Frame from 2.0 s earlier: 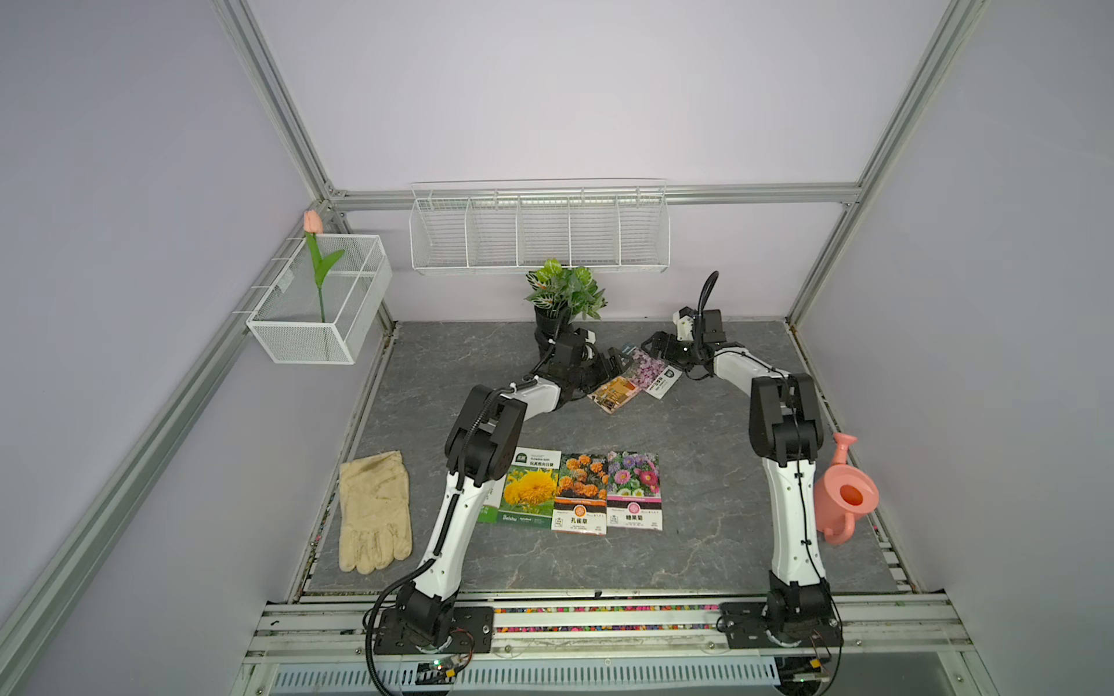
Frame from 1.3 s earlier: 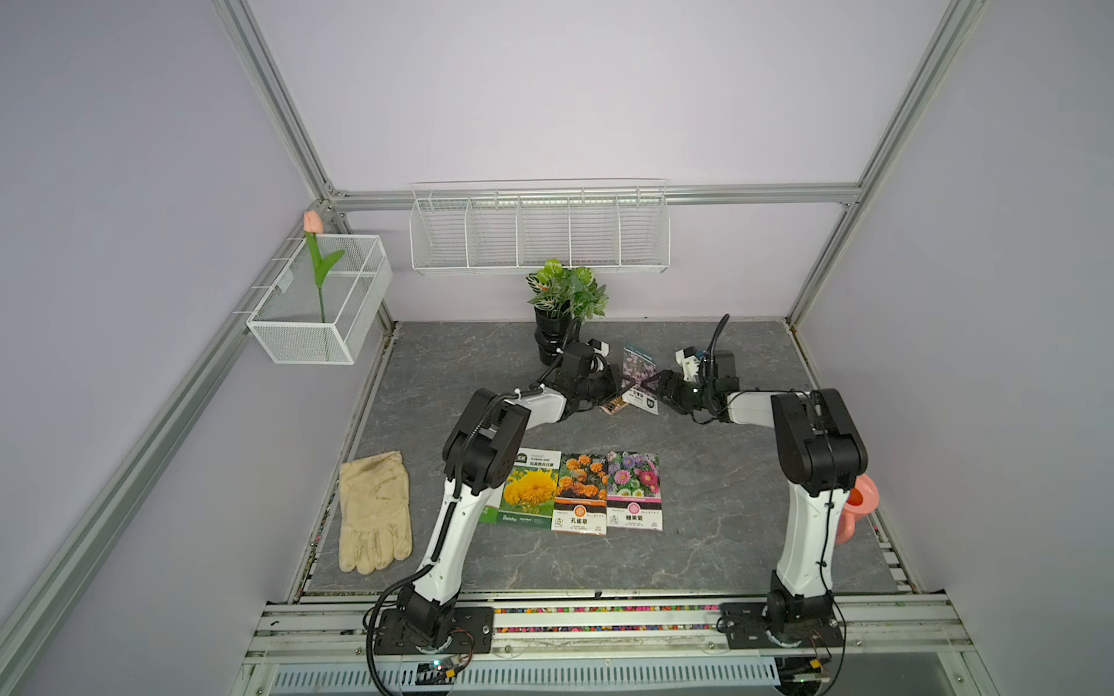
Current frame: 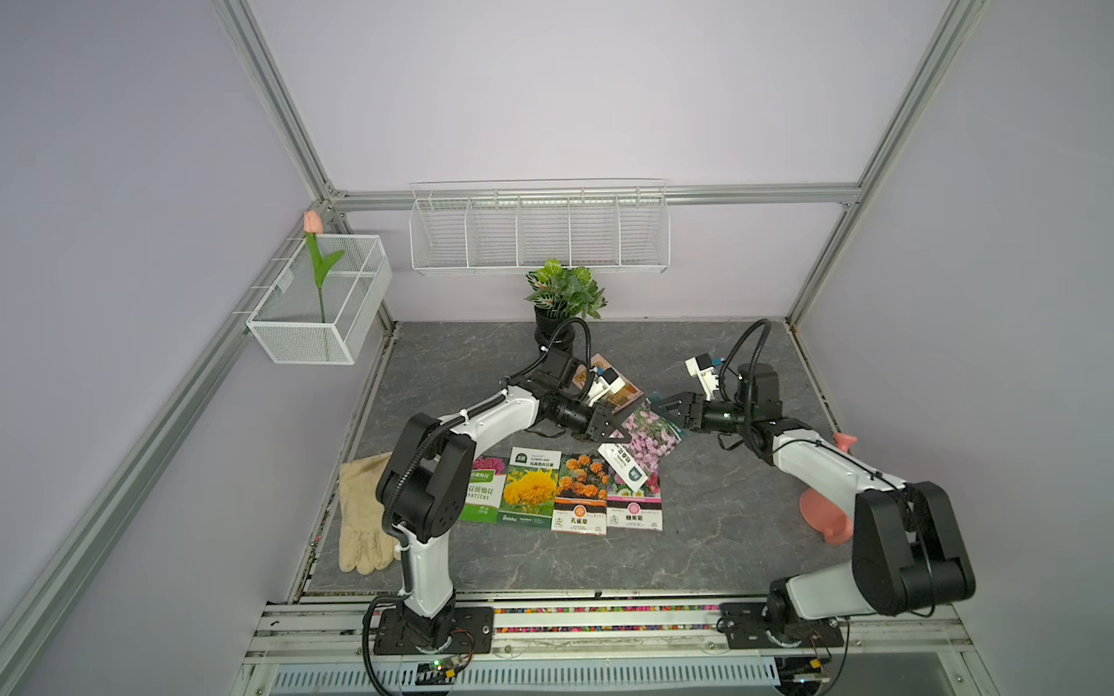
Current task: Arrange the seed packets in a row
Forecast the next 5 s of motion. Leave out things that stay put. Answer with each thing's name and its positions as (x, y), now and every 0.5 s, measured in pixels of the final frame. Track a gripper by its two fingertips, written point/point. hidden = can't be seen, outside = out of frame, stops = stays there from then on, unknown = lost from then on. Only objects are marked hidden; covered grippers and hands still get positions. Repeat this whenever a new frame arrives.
pink flower seed packet with teal edge: (641, 442) (631, 440) (640, 422) (655, 383) (649, 379) (659, 387) (668, 400) (675, 400) (679, 418) (682, 426) (688, 428)
robot's left gripper: (629, 439)/(630, 439) (617, 431)/(618, 431) (603, 414)/(620, 410) (613, 422)/(639, 419) (629, 377)/(636, 375) (637, 377)/(638, 377) (656, 402)/(657, 402) (661, 393)/(662, 392) (665, 408)/(665, 407) (668, 418)/(668, 417) (658, 407)/(663, 398)
robot's right gripper: (650, 407)/(660, 411) (652, 416)/(654, 417) (666, 406)/(667, 406) (682, 370)/(683, 371) (673, 376)/(674, 379) (700, 376)/(712, 395) (687, 410)/(692, 419) (691, 435)/(697, 439) (690, 420)/(703, 433) (691, 412)/(696, 417) (696, 423)/(697, 424)

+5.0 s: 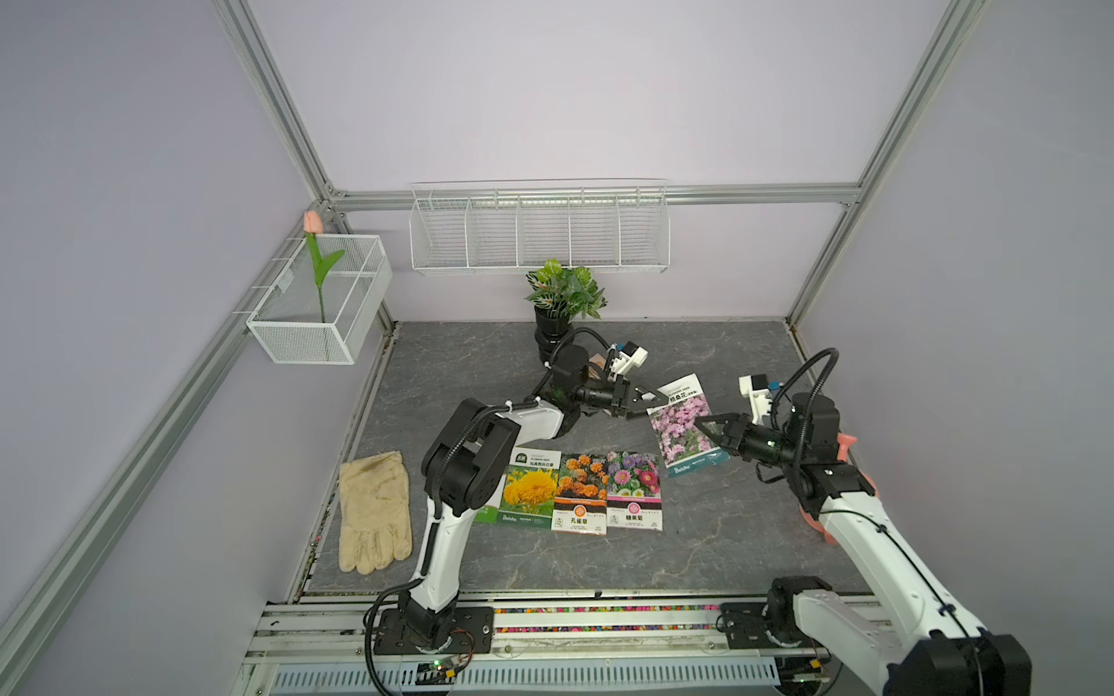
pink flower seed packet with teal edge: (688, 425) (698, 481) (696, 486) (691, 488) stops
robot's left gripper: (663, 410)/(666, 402) (597, 405)/(617, 389) (561, 399)/(592, 386) (559, 402)/(590, 388) (558, 403)/(590, 389) (558, 405)/(590, 392) (566, 406)/(597, 392) (575, 400)/(604, 385) (587, 388)/(610, 372) (600, 392)/(601, 391) (613, 395)/(614, 394)
robot's right gripper: (695, 421)/(696, 422) (708, 477)/(709, 478) (706, 483)/(707, 485) (699, 485)/(707, 492) (695, 478)/(719, 496) (686, 463)/(713, 482) (680, 415)/(711, 430) (622, 367)/(646, 377) (604, 371)/(625, 380) (606, 380)/(622, 391) (642, 383)/(657, 398)

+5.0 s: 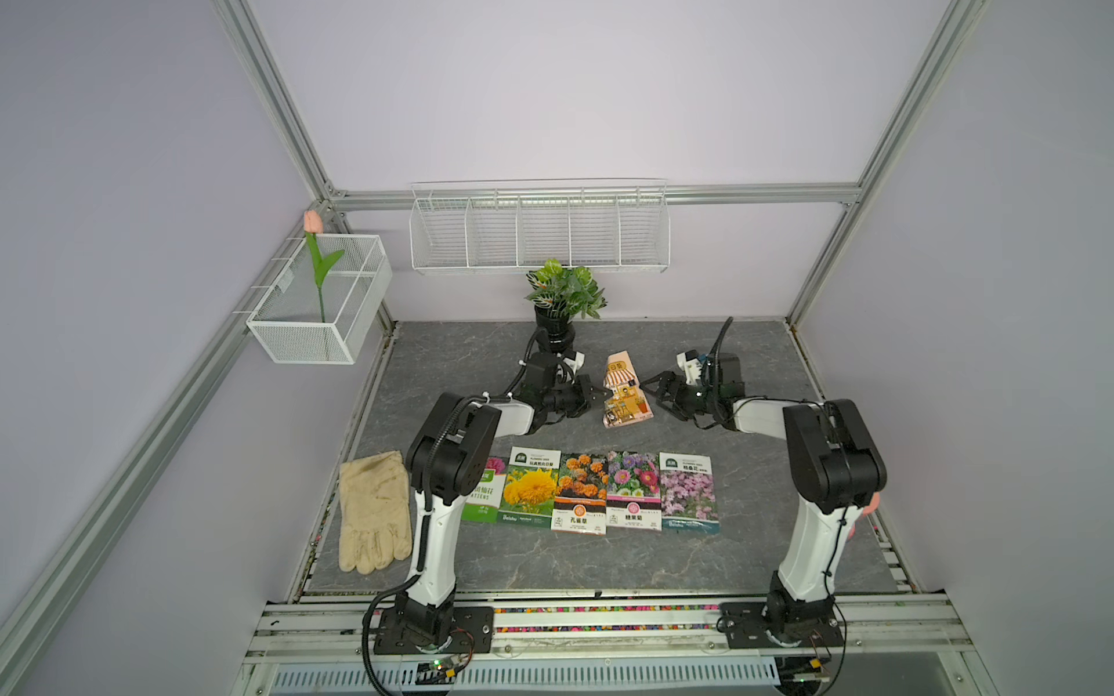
orange striped seed packet: (625, 390) (642, 391) (659, 395) (671, 407) (683, 401) (694, 405) (705, 409) (726, 449) (726, 440) (720, 439) (719, 446)
robot's left gripper: (612, 395)/(612, 395) (623, 397)/(624, 396) (619, 398)/(630, 383) (657, 391)/(659, 380) (655, 392)/(659, 381) (665, 379)/(665, 378) (663, 388)/(663, 388) (649, 397)/(654, 388) (688, 439)/(693, 428) (712, 422)/(713, 416) (712, 427)/(712, 427)
robot's right gripper: (639, 385)/(655, 401) (636, 393)/(639, 397) (662, 400)/(662, 400) (672, 411)/(672, 412) (681, 408)/(682, 409) (687, 410)/(688, 411) (706, 414)/(707, 415) (724, 456)/(726, 457) (725, 446)/(726, 447) (722, 445)/(723, 446) (729, 443)/(744, 457)

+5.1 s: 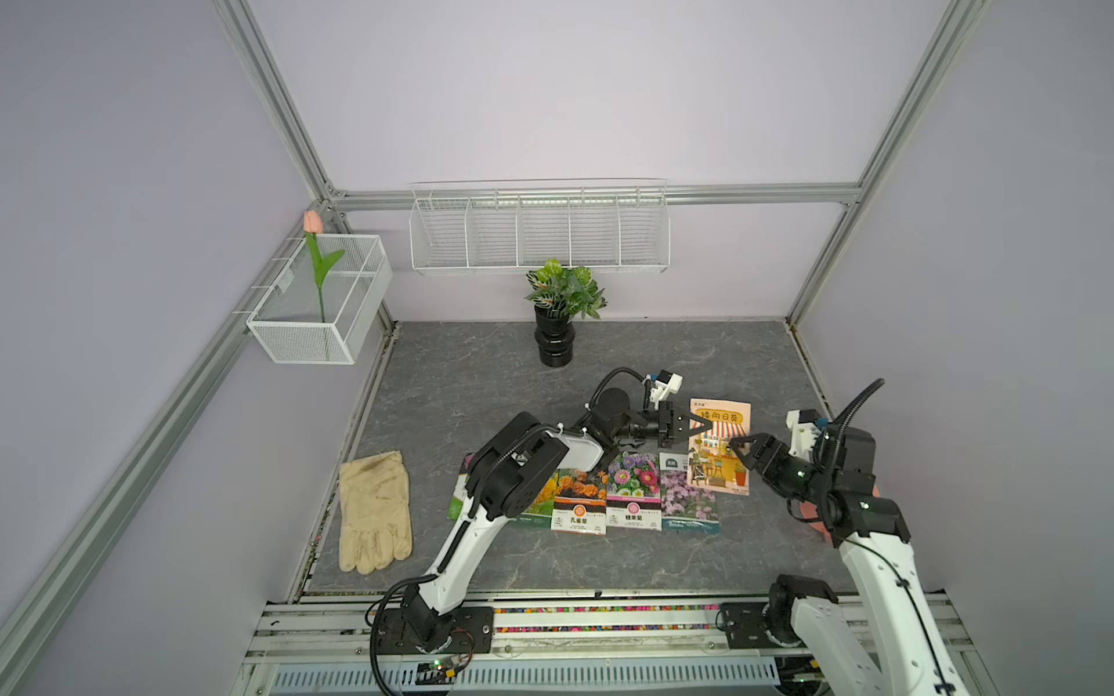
orange striped seed packet: (719, 447) (742, 466) (750, 486) (749, 489) stops
robot's left gripper: (713, 429)/(713, 429) (742, 450)/(744, 450) (737, 472)/(739, 471) (729, 474)/(748, 465) (711, 466)/(743, 456) (652, 436)/(688, 425) (586, 423)/(623, 410) (578, 416)/(617, 404) (576, 418)/(615, 406) (517, 376)/(556, 357) (395, 415)/(437, 399)
robot's right gripper: (732, 441)/(753, 460) (747, 448)/(781, 473) (735, 462)/(766, 488) (734, 460)/(763, 488) (736, 445)/(759, 474) (737, 438)/(758, 468) (737, 455)/(761, 488) (738, 472)/(763, 505) (738, 477)/(763, 511) (729, 417)/(758, 441) (727, 400)/(766, 406)

